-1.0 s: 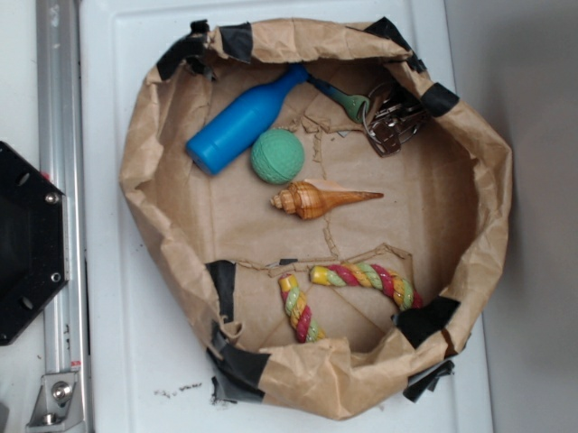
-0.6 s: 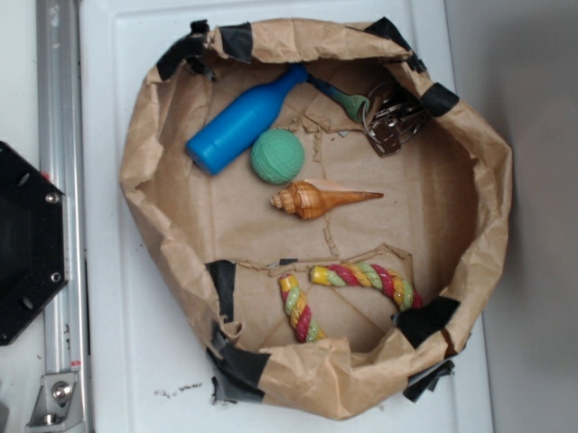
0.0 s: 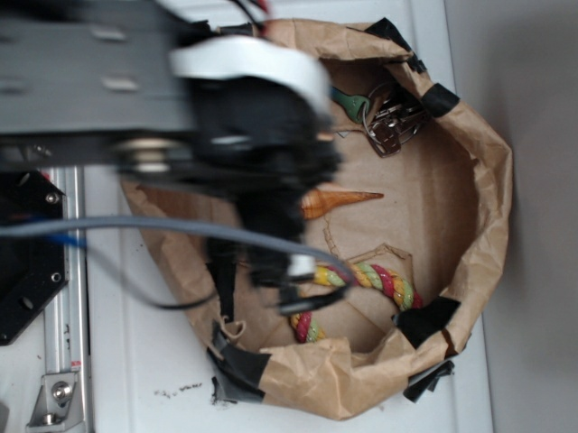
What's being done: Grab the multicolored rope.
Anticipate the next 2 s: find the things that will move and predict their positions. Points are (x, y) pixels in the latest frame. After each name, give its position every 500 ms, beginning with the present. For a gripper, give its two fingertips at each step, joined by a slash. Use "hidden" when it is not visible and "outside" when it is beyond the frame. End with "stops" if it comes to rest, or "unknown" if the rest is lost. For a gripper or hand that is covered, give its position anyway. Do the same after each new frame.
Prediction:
black robot gripper: (271, 257)/(257, 153) (361, 253)/(333, 315) (354, 275)/(330, 365) (377, 253)/(366, 336) (400, 246)/(393, 325)

